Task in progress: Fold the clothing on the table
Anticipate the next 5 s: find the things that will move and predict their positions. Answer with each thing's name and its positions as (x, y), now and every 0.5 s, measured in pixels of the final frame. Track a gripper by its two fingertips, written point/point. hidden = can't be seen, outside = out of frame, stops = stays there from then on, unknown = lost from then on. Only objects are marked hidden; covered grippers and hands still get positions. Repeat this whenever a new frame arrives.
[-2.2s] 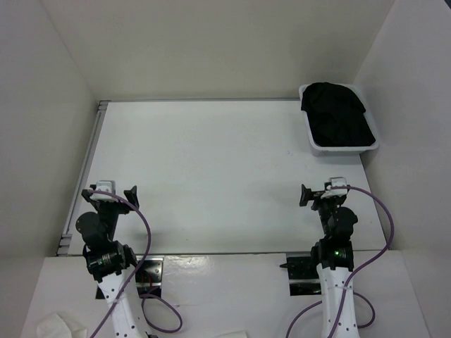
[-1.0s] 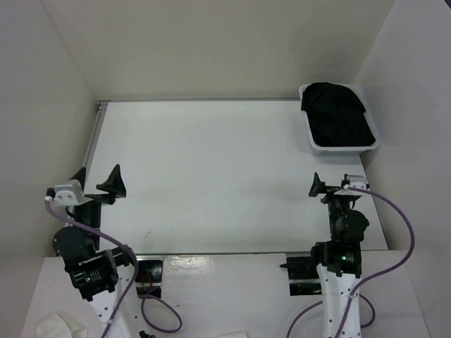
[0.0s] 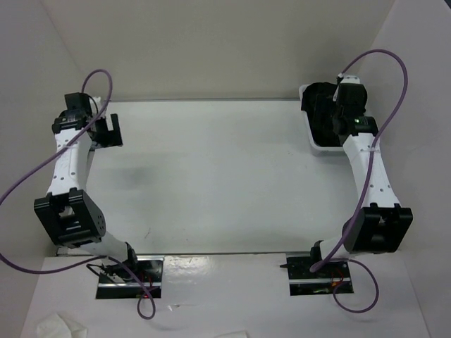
black pleated skirt: (337, 115) (337, 115) (337, 115) (337, 115) (335, 114) (334, 94) (298, 123) (270, 155) (244, 186) (242, 185) (244, 160)
robot's left gripper: (95, 148)/(121, 144) (113, 133)/(139, 134) (120, 140)/(145, 142) (122, 142)/(147, 144) (128, 143)/(145, 145) (128, 140)/(140, 142) (109, 145)/(137, 149) (111, 152)/(137, 155) (113, 157)/(139, 160) (119, 160)/(143, 163) (119, 161)/(143, 165)
robot's right gripper: (319, 119)/(346, 122) (307, 101)/(331, 101) (315, 113)/(337, 114) (324, 110)/(344, 113) (315, 114)/(315, 114) (352, 68)/(352, 68) (291, 110)/(291, 110) (239, 155)/(249, 138) (252, 157)/(268, 141) (257, 178)/(272, 167) (257, 167)/(257, 167)

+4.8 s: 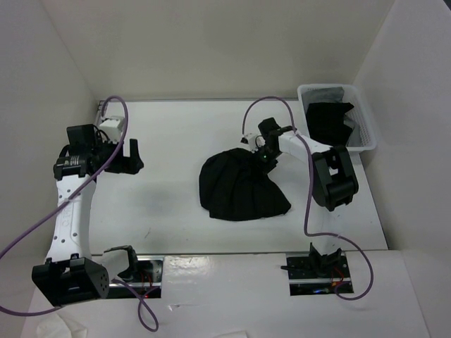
black pleated skirt: (240, 186) (250, 121) (212, 173) (195, 194) (195, 194) (195, 194) (195, 194) (196, 193) (206, 184) (232, 161) (232, 161)
robot's right gripper: (258, 177)/(259, 177) (256, 106)/(256, 106) (221, 188)/(223, 168) (223, 191)/(229, 170) (222, 202)/(229, 184) (211, 196)/(217, 178) (210, 200)/(215, 186) (214, 192)/(214, 192) (219, 114)/(219, 114) (221, 144)/(237, 126) (254, 173)/(269, 157)

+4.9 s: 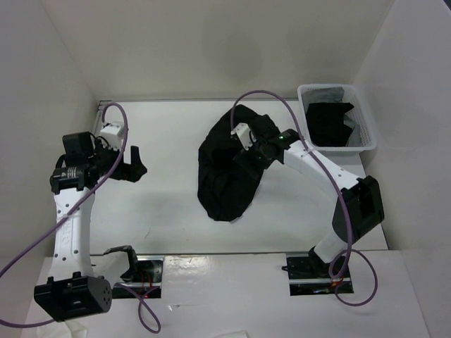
robot's left gripper: (124, 163)/(147, 169) (170, 131)/(187, 145) (218, 136)/(231, 155) (222, 144)/(234, 162) (226, 150)/(230, 156) (210, 117)/(210, 117) (185, 134)/(185, 135) (167, 135)/(177, 142) (173, 129)/(189, 136) (196, 122)/(209, 128) (199, 133)/(214, 140)
robot's right gripper: (251, 174)/(266, 156) (270, 171)/(288, 159) (281, 172)/(300, 162) (280, 172)/(299, 162) (282, 171)/(302, 162) (274, 172)/(291, 164) (244, 177)/(257, 165) (249, 168)/(262, 158) (253, 166)/(267, 156) (255, 165)/(269, 155) (256, 168)/(270, 157)

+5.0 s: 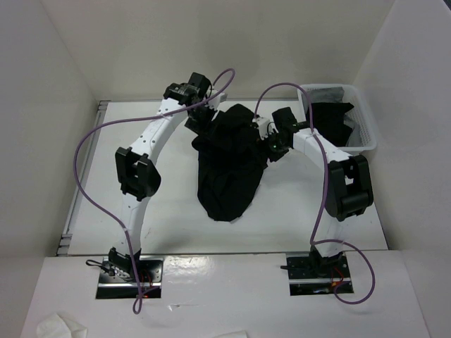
black pleated skirt: (231, 161) (231, 161) (231, 162) (231, 162) (227, 162) (225, 161) (225, 161) (225, 161) (222, 147) (219, 134) (224, 176)
robot's left gripper: (199, 133)/(214, 140) (197, 132)/(213, 140) (210, 155)/(212, 156) (209, 151)/(209, 151) (194, 138)/(194, 138) (195, 143)/(195, 143) (196, 143)/(196, 143) (196, 143)/(196, 143) (181, 126)/(181, 126) (170, 127)/(170, 127) (147, 160)/(147, 160)
robot's right gripper: (256, 168)/(270, 157) (256, 168)/(270, 157) (256, 167)/(271, 157) (255, 166)/(270, 155) (244, 173)/(258, 162) (243, 164)/(257, 153) (244, 164)/(254, 156) (250, 163)/(250, 163) (270, 111)/(270, 111) (275, 112)/(275, 112) (281, 136)/(281, 136)

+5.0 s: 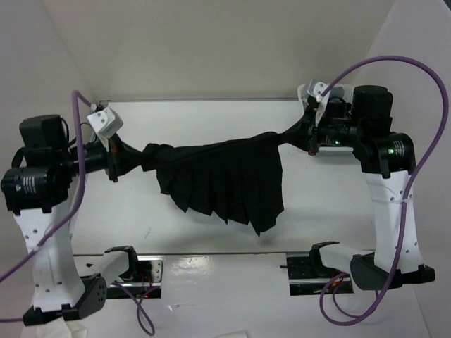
black pleated skirt: (224, 176) (219, 188) (214, 177) (212, 145) (213, 146) (214, 146) (214, 146) (214, 146) (214, 147) (216, 151) (214, 151)
robot's left gripper: (148, 157)/(148, 157) (149, 169)/(149, 169) (166, 139)/(166, 139) (177, 106)/(177, 106) (164, 109)/(181, 112) (157, 139)/(176, 144) (158, 145)/(178, 151) (170, 140)/(190, 148) (175, 144)/(193, 151) (172, 161)/(191, 167) (163, 161)/(183, 169)
robot's right gripper: (280, 135)/(280, 135) (276, 146)/(276, 146) (262, 129)/(262, 129) (263, 108)/(263, 108) (259, 107)/(278, 97) (241, 141)/(256, 125) (242, 153)/(257, 136) (244, 153)/(259, 136) (246, 154)/(261, 138) stops

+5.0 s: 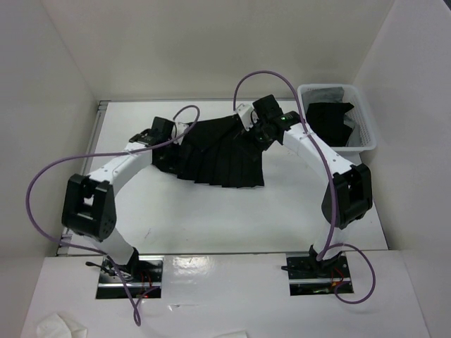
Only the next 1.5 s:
robot's left gripper: (163, 161)/(183, 169) (187, 157)/(199, 169) (187, 146)/(197, 157) (192, 146)/(201, 157)
robot's right gripper: (248, 156)/(263, 139) (256, 157)/(272, 139) (262, 157)/(278, 140) (284, 146)/(303, 135)

